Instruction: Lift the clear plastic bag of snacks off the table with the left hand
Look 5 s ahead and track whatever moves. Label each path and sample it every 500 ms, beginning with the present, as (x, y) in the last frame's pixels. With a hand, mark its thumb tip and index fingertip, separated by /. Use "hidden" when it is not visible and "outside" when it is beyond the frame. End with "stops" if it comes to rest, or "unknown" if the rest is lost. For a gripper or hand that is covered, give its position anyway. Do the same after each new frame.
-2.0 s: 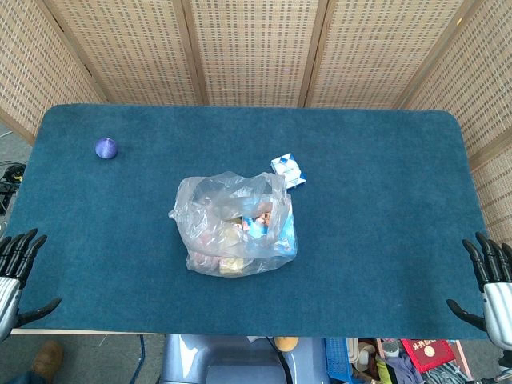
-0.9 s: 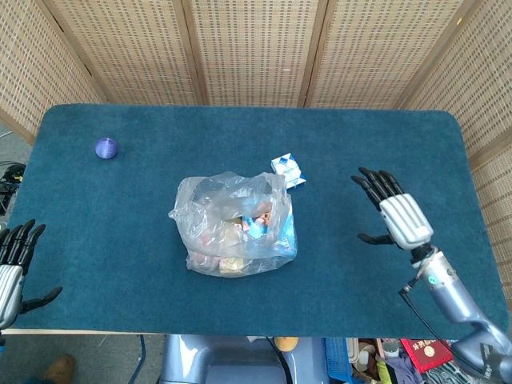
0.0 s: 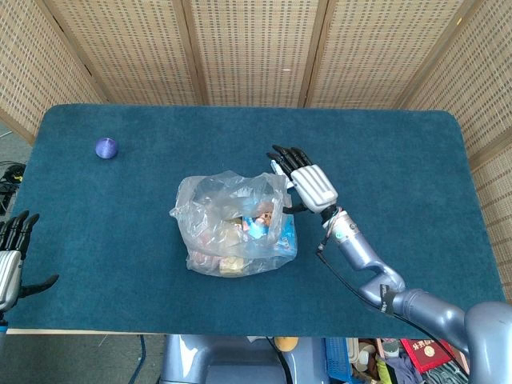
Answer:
left robot hand: (58, 275)/(38, 214) (58, 273)/(38, 213) (58, 273)/(38, 213) (70, 274)/(54, 213) (120, 270)/(114, 206) (155, 264)/(166, 211) (163, 257)/(178, 211) (148, 255)/(168, 212) (136, 243)/(164, 206) (143, 231)/(177, 198) (150, 232)/(182, 202)
right robot hand: (282, 210)/(267, 154) (241, 200)/(237, 141) (237, 194)/(234, 142) (257, 172)/(244, 146) (262, 175)/(247, 151) (263, 171)/(250, 148) (262, 170)/(249, 146) (265, 169)/(252, 145) (264, 169)/(251, 145) (264, 168)/(250, 144) (267, 162)/(254, 137)

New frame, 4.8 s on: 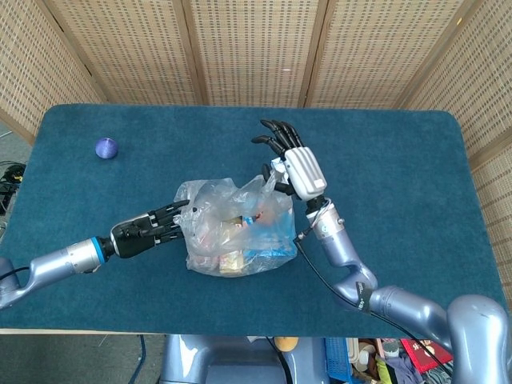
left robot hand: (156, 230)/(189, 202) (141, 234)/(172, 202) (145, 224)/(175, 198) (159, 211)/(188, 193) (175, 204)/(205, 194) (179, 202)/(211, 196) (189, 198)/(224, 192) (198, 197)/(232, 189) (208, 199)/(242, 188) (220, 204)/(254, 191) (233, 214)/(267, 197)
right robot hand: (265, 165)/(251, 140) (271, 158)/(258, 133) (270, 158)/(257, 133) (268, 160)/(255, 136) (267, 160)/(255, 136) (270, 156)/(257, 131) (272, 158)/(258, 133) (271, 159)/(257, 134) (267, 161)/(252, 136) (264, 163)/(248, 137) (264, 164)/(248, 139)

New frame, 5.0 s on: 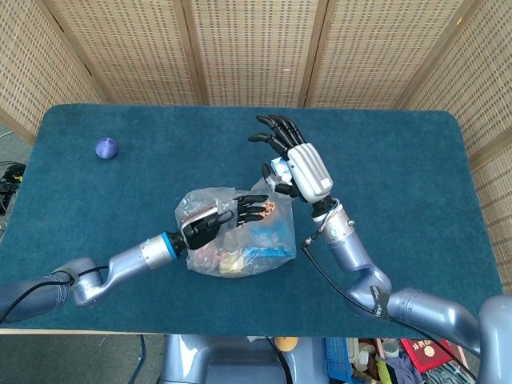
left robot hand: (233, 214)/(267, 197) (236, 212)/(269, 191) (239, 211)/(268, 190) (248, 210)/(267, 190) (260, 211)/(268, 193) (268, 212)/(269, 196) (275, 212)/(272, 196) (282, 212)/(277, 196) (286, 210)/(281, 196) (287, 209)/(282, 196) (285, 206)/(279, 195)
right robot hand: (264, 164)/(248, 139) (265, 166)/(249, 141) (264, 167)/(247, 142) (261, 168)/(245, 143) (261, 169)/(244, 144) (262, 169)/(244, 144) (264, 167)/(246, 142) (266, 167)/(248, 142) (264, 169)/(245, 144) (257, 172)/(238, 147) (255, 171)/(235, 147)

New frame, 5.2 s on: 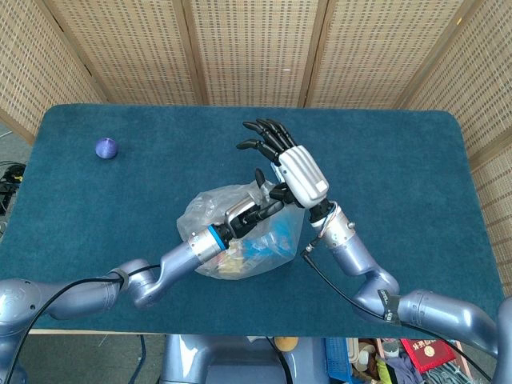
clear plastic bag of snacks: (242, 230) (240, 230) (240, 230) (238, 230) (238, 230) (238, 230) (238, 230) (241, 228) (243, 228) (243, 224) (243, 218)
left robot hand: (283, 203)/(278, 194) (286, 214)/(279, 196) (293, 228)/(282, 194) (297, 226)/(285, 191) (297, 222)/(286, 186) (295, 221)/(290, 181) (292, 223)/(292, 178) (294, 218)/(295, 173) (294, 212)/(300, 164) (292, 202)/(303, 149) (290, 191)/(302, 136)
right robot hand: (258, 169)/(237, 146) (258, 170)/(238, 145) (256, 170)/(236, 146) (253, 174)/(231, 151) (248, 182)/(227, 157) (258, 200)/(243, 130) (278, 215)/(252, 144) (289, 213)/(261, 150) (317, 211)/(290, 150) (369, 219)/(361, 155) (391, 241)/(397, 181)

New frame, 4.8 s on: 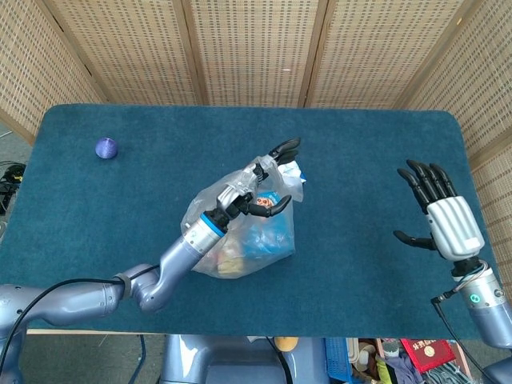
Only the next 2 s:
clear plastic bag of snacks: (242, 221) (243, 214) (249, 206) (265, 190) (234, 219)
left robot hand: (290, 195)/(301, 138) (289, 186)/(305, 134) (290, 186)/(289, 173) (265, 170)/(258, 175) (264, 188)/(256, 194)
right robot hand: (394, 232)/(398, 170) (388, 254)/(396, 198) (385, 256)/(394, 200) (387, 255)/(398, 199) (389, 255)/(400, 198)

